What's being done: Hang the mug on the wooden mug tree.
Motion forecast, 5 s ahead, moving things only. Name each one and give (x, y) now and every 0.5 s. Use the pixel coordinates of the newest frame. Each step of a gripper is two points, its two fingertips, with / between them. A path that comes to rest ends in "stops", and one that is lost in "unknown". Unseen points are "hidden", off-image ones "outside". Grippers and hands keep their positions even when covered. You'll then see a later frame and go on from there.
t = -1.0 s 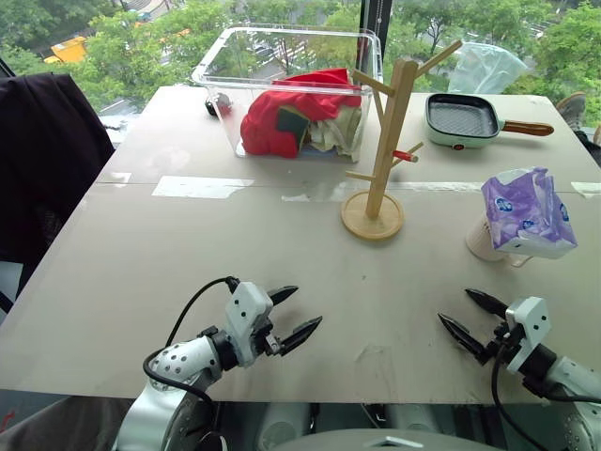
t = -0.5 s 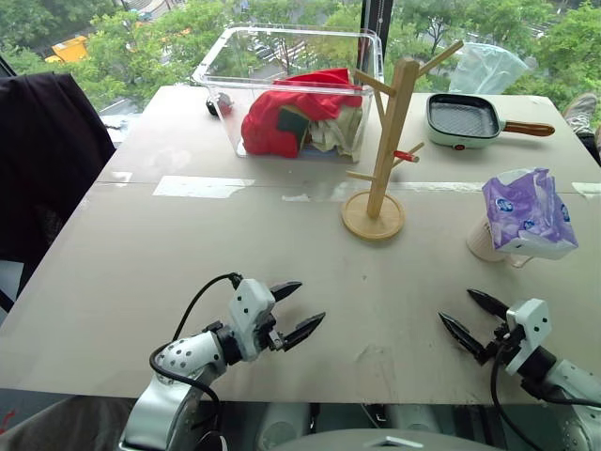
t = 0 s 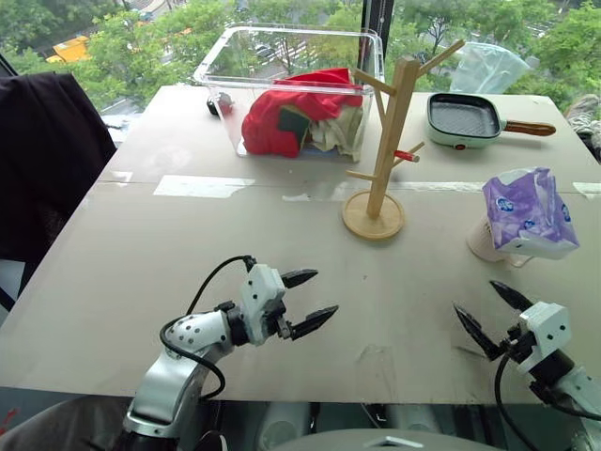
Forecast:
purple tissue pack: (529, 213) (529, 213) (529, 212) (530, 210) hidden (593, 301) (598, 308) stops
pale pink HOME mug: (504, 229) (504, 229) (504, 229) (504, 229) (504, 229) (504, 229) (504, 229) (504, 229) (504, 235) (494, 251) (451, 224)
left gripper: (318, 272)/(339, 306) (349, 249)/(360, 296) (364, 239)/(374, 289) (386, 240)/(394, 291) (424, 250)/(427, 301) (426, 252)/(430, 302) (423, 242)/(431, 291) (412, 225)/(428, 271) (404, 226)/(421, 267) (398, 227)/(416, 267) (369, 218)/(391, 255)
right gripper: (454, 303)/(489, 281) (496, 262)/(538, 232) (503, 253)/(527, 225) (516, 249)/(521, 226) outside (569, 309)/(575, 303) (506, 272)/(555, 258) (503, 259)/(544, 255) (505, 263)/(535, 259) (510, 261)/(520, 254) (471, 219)/(478, 211)

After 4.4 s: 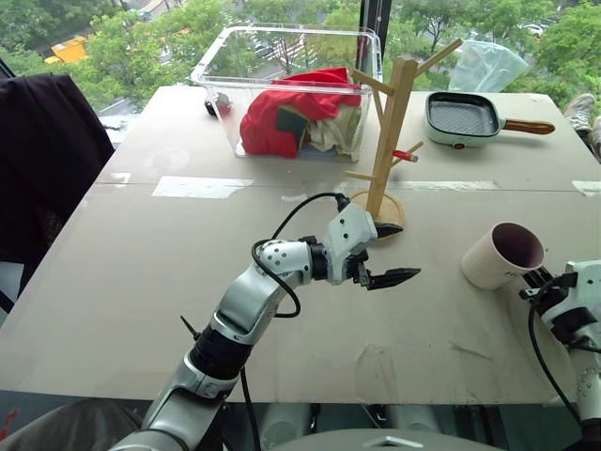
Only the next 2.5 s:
pale pink HOME mug: (502, 256) (459, 229) (416, 202) (396, 190) (382, 187) (381, 188)
left gripper: (404, 228)/(421, 270) (374, 220)/(396, 257) (345, 212)/(371, 245) (331, 206)/(358, 237) (330, 203)/(358, 234) (315, 242)/(343, 268)
right gripper: (517, 270)/(529, 263) (479, 227)/(486, 220) (441, 185)/(444, 176) (423, 168)/(425, 159) (413, 170)/(432, 153) (428, 227)/(460, 203)

